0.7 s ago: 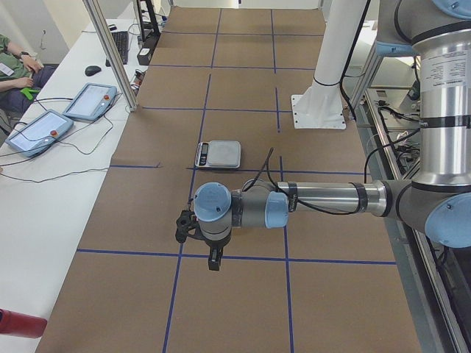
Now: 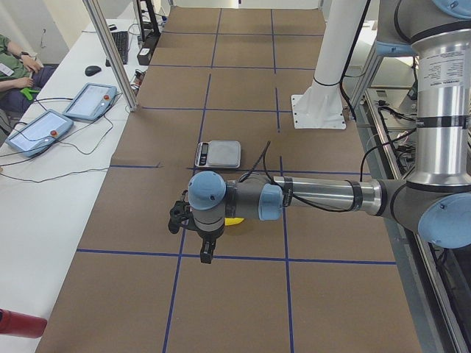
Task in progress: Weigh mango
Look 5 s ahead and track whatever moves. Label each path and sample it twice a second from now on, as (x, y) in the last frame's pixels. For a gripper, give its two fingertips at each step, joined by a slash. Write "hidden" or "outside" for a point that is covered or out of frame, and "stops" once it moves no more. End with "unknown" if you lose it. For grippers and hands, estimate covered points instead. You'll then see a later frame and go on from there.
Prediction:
yellow mango: (231, 217) (231, 217) (231, 217) (231, 217) (231, 217) (231, 213) (233, 198) (226, 175) (218, 151) (216, 145) (217, 147)
black robot gripper: (205, 263)/(210, 253) (212, 247)/(214, 237) (219, 231)/(219, 222) (226, 224)/(224, 215) (231, 226)/(229, 217) (233, 223)/(231, 214) (233, 207)/(233, 199) (226, 184)/(226, 176) (218, 159)/(217, 152) (216, 152)/(214, 145) (216, 154)/(215, 147)

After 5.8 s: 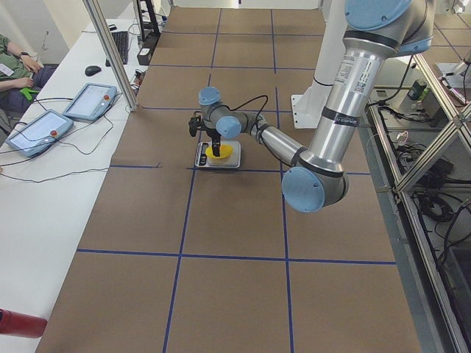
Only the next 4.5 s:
black robot gripper: (216, 157)/(216, 150) (201, 166)/(203, 159) (187, 178)/(191, 170) (194, 215)/(199, 206) (202, 252)/(206, 242) (207, 272)/(211, 261) (211, 278)/(214, 266) (211, 277)/(213, 265) (209, 275)/(211, 264) (208, 273)/(210, 262)

